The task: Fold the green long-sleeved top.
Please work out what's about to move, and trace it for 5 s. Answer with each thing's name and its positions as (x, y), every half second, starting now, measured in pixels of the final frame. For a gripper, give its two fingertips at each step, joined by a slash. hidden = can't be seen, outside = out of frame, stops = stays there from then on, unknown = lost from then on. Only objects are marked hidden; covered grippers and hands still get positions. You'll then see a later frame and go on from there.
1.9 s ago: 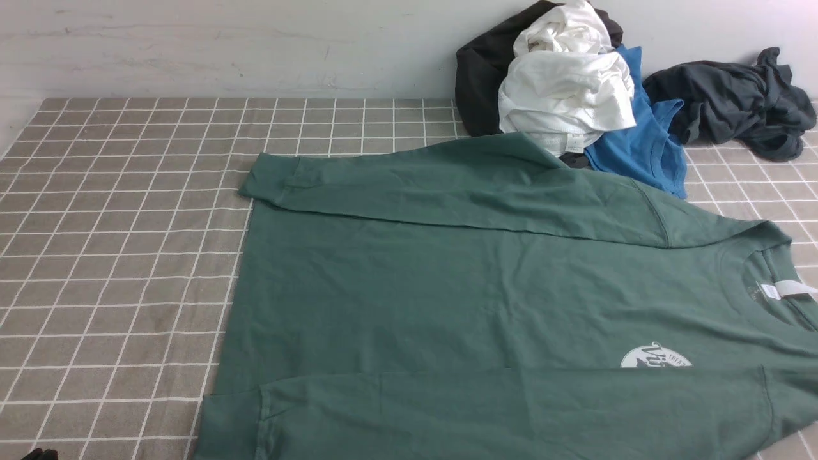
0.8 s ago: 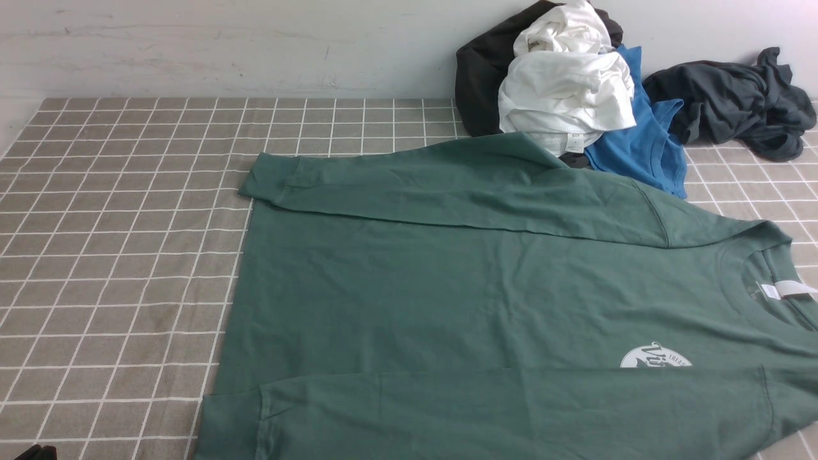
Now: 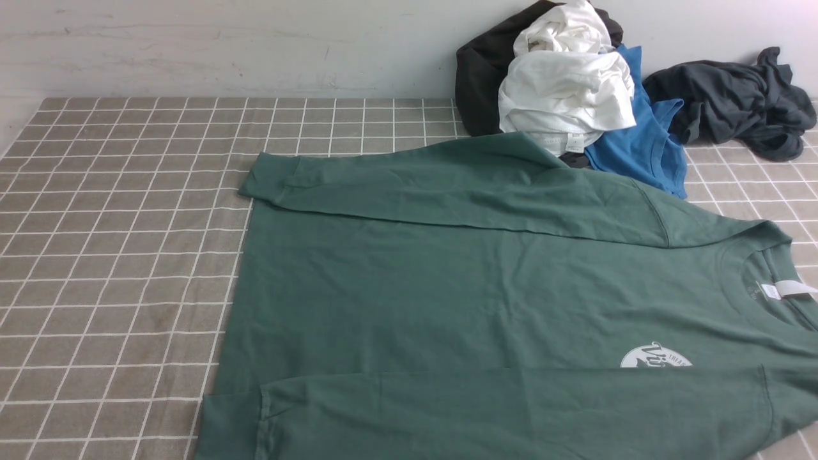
green long-sleeved top: (505, 317) (505, 317) (505, 317) (505, 317) (504, 316) (501, 316) (496, 316) (495, 316) (495, 316) (492, 314) (489, 310)
robot's left gripper: outside (72, 271)/(75, 271) (176, 410)/(208, 409) (216, 404)/(235, 404) (254, 365)/(257, 366) (213, 360)/(216, 361) (189, 366)/(204, 371) (177, 370)/(212, 381) (189, 407)/(190, 407) (180, 335)/(180, 335) (229, 206)/(229, 206)
robot's right gripper: outside outside (735, 342)/(736, 342) (720, 346)/(720, 346) (719, 344)/(719, 344) (719, 344)/(719, 344) (715, 345)/(715, 345) (712, 351)/(712, 351) stops

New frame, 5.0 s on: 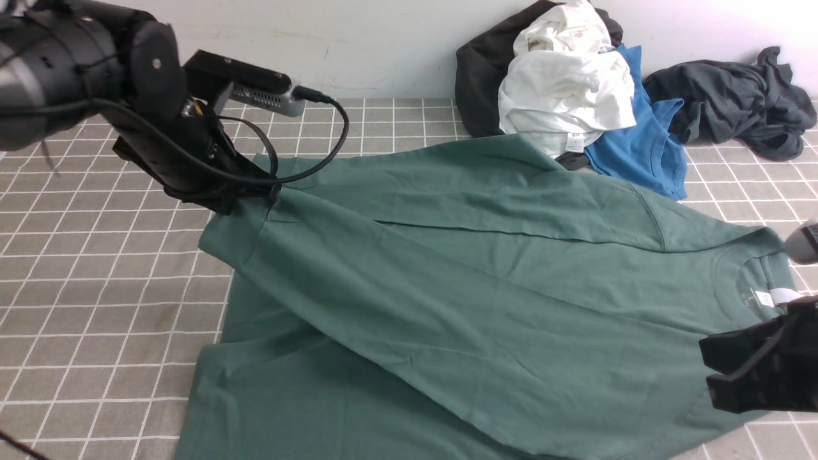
green long-sleeved top: (489, 310) (489, 312) (489, 311) (489, 316) (487, 321) (487, 322) (487, 322) (486, 324) (484, 327) (483, 328) (477, 329)
robot's left gripper: (229, 206)/(229, 206) (206, 166)/(243, 163) (251, 183)/(253, 182) (245, 110)/(247, 111) (209, 299)/(212, 299) (196, 408)/(229, 446) outside outside outside outside outside
robot's right gripper: (712, 352)/(712, 352) (711, 351)/(711, 351) (712, 359)/(712, 359) (712, 353)/(713, 352) (712, 353)/(712, 353) (701, 381)/(701, 381) (672, 401)/(672, 401) (710, 399)/(710, 398) (771, 442)/(790, 405) (757, 448)/(760, 406) (761, 420)/(761, 419)

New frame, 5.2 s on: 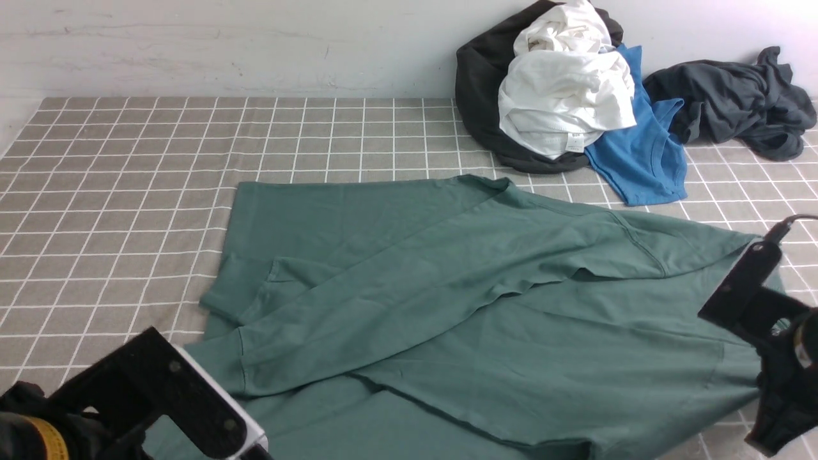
green long-sleeved top: (473, 330) (465, 295) (452, 261) (462, 257) (468, 261) (473, 264) (516, 266) (543, 261) (512, 264) (480, 270) (479, 270)
robot's left gripper: outside (134, 289)/(134, 289) (193, 156)/(193, 156) (192, 142)/(208, 146) (232, 119)/(248, 123) (146, 208)/(146, 208) (83, 295)/(83, 295) (96, 299)/(96, 299) (107, 298)/(107, 298) (104, 290)/(104, 290) (30, 235)/(30, 235)
robot's right gripper: (783, 402)/(784, 401) (746, 258)/(747, 257) (666, 201)/(667, 201) (644, 195)/(653, 190) (728, 252)/(748, 250) (767, 270)/(815, 278) (781, 258)/(785, 259) outside (414, 194)/(418, 193) (355, 171)/(383, 159) (341, 291)/(342, 291)

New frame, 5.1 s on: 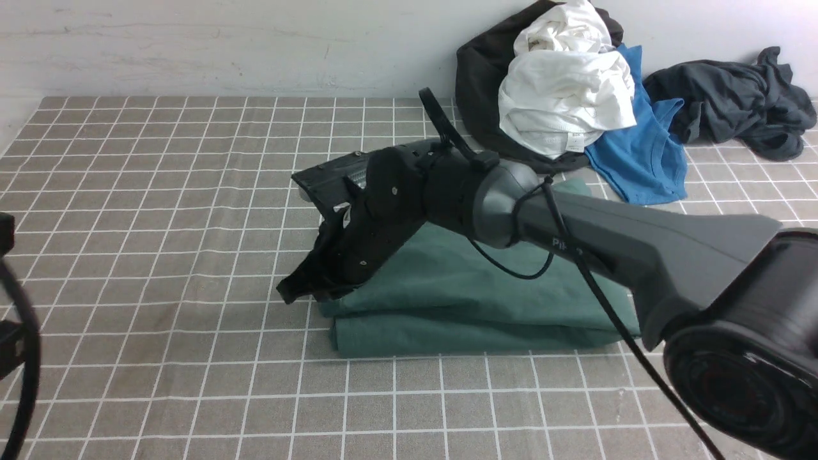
robot's left gripper: (0, 230)/(0, 230) (14, 336)/(14, 336) (30, 371)/(30, 371) (31, 377)/(31, 377) (31, 378)/(31, 378) (31, 378)/(31, 378) (31, 378)/(31, 378) (31, 378)/(31, 378) (32, 383)/(32, 383) outside outside
robot's right gripper: (314, 290)/(314, 290) (489, 15)/(489, 15) (557, 332)/(557, 332) outside (656, 394)/(656, 394) outside outside stops

